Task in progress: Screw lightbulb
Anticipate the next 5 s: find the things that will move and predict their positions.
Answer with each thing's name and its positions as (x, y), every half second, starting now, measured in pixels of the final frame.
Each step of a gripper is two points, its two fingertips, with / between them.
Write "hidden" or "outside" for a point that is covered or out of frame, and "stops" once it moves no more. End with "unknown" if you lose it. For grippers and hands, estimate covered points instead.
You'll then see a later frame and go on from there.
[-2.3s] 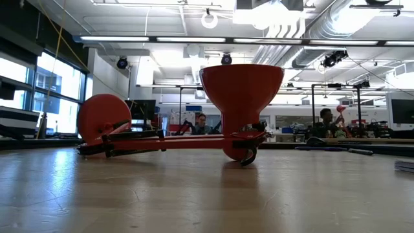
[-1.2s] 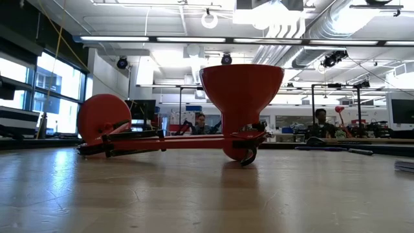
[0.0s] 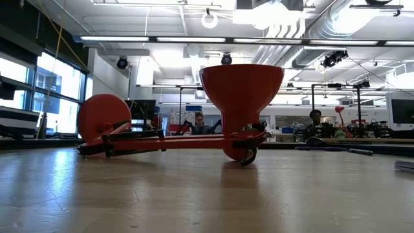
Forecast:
white light bulb: hidden hidden hidden hidden hidden hidden (237, 41) (238, 56) (238, 71) (237, 80) (238, 81)
robot's left gripper: outside outside outside outside (120, 50)/(120, 34) (116, 65)/(108, 57) (108, 88)/(100, 83) (104, 86)/(94, 80) (106, 85)/(98, 79) (106, 85)/(96, 81) (82, 122)/(72, 121)
robot's right gripper: outside outside outside outside outside (242, 17)/(242, 35) (249, 41)/(233, 51) (257, 49)/(234, 58) (254, 72)/(231, 77) (257, 88)/(233, 91) (255, 87)/(233, 92)

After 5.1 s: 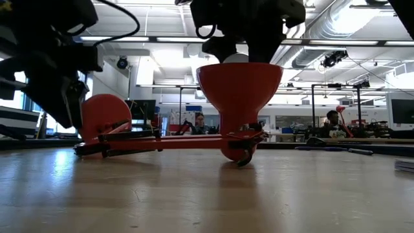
red desk lamp: (191, 115) (192, 114) (192, 114) (198, 114) (199, 113) (200, 112) (203, 110) (205, 108) stops
white light bulb: (239, 81) (239, 80) (239, 80) (244, 80) (245, 81) (246, 80) (248, 77) (249, 74) stops
robot's left gripper: (81, 127)/(71, 127) (96, 117)/(83, 115) (92, 135)/(92, 135) (98, 145)/(98, 145) (97, 146)/(97, 146) (97, 146)/(97, 146) (97, 146)/(97, 146) (100, 145)/(100, 145) stops
robot's right gripper: (255, 87)/(234, 92) (254, 87)/(234, 93) (255, 87)/(235, 93) (258, 86)/(238, 93) (252, 85)/(242, 94) (241, 86)/(250, 94) (233, 85)/(263, 90) (215, 79)/(262, 88) (219, 53)/(266, 66) outside/(236, 29) (260, 36)/(231, 56)

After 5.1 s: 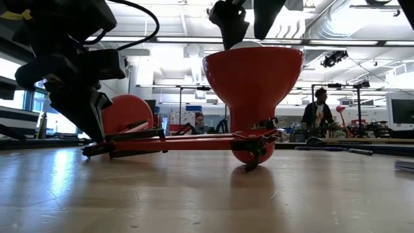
red desk lamp: (207, 109) (207, 109) (207, 109) (207, 108) (206, 107) (208, 105) (209, 100) stops
white light bulb: (250, 73) (250, 73) (250, 73) (250, 73) (249, 74) (249, 71) (247, 64) stops
robot's right gripper: (261, 36)/(232, 57) (270, 50)/(243, 67) (264, 52)/(238, 68) (259, 59)/(235, 74) (247, 60)/(242, 72) (233, 63)/(254, 72) (226, 51)/(262, 64) (241, 24)/(260, 54) (257, 18)/(232, 42) (257, 25)/(221, 43) (266, 30)/(225, 51)

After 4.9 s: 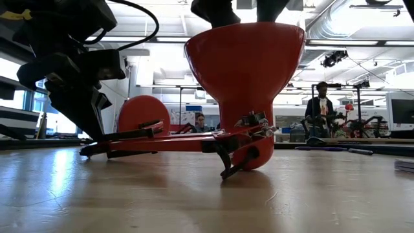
red desk lamp: (209, 100) (209, 99) (209, 98) (207, 93) (207, 91) (208, 92) (211, 100) (216, 113) stops
white light bulb: (246, 63) (245, 62) (244, 61) (239, 53) (234, 49) (234, 51) (240, 63) (250, 81) (252, 84) stops
robot's left gripper: (102, 144)/(102, 144) (102, 144)/(102, 144) (102, 144)/(102, 144) (102, 144)/(102, 144) (105, 144)/(105, 144) (106, 143)/(106, 143) (111, 141)/(111, 141) (121, 140)/(121, 140) stops
robot's right gripper: (263, 29)/(223, 49) (265, 39)/(227, 56) (244, 40)/(234, 59) (230, 35)/(247, 55) (219, 28)/(242, 54) (217, 33)/(235, 57) (232, 22)/(244, 55) (252, 52)/(237, 49) (253, 36)/(231, 46) (213, 3)/(225, 31) (263, 19)/(244, 44)

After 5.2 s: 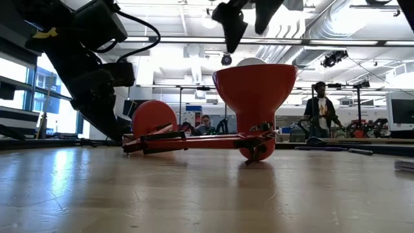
red desk lamp: (218, 115) (218, 115) (218, 115) (218, 115) (218, 115) (218, 115) (218, 115) (218, 115) (222, 116) (227, 116) (232, 116)
white light bulb: (252, 84) (252, 84) (252, 84) (252, 84) (252, 84) (252, 84) (252, 84) (252, 84) (257, 84) (264, 85) (272, 85)
robot's left gripper: (120, 140)/(120, 140) (120, 140)/(120, 140) (120, 140)/(120, 140) (120, 141)/(120, 141) (119, 141)/(119, 141) (119, 141)/(119, 141) (119, 141)/(119, 141) (123, 139)/(123, 139) (141, 125)/(141, 125) (147, 141)/(147, 141) (153, 139)/(153, 139)
robot's right gripper: (260, 32)/(232, 51) (266, 53)/(230, 66) (283, 25)/(249, 44) outside/(292, 24) (283, 31)/(244, 44) (274, 47)/(235, 56) (273, 51)/(233, 60) (260, 34)/(227, 46) (256, 22)/(226, 35) (261, 18)/(233, 36) (297, 15)/(260, 38)

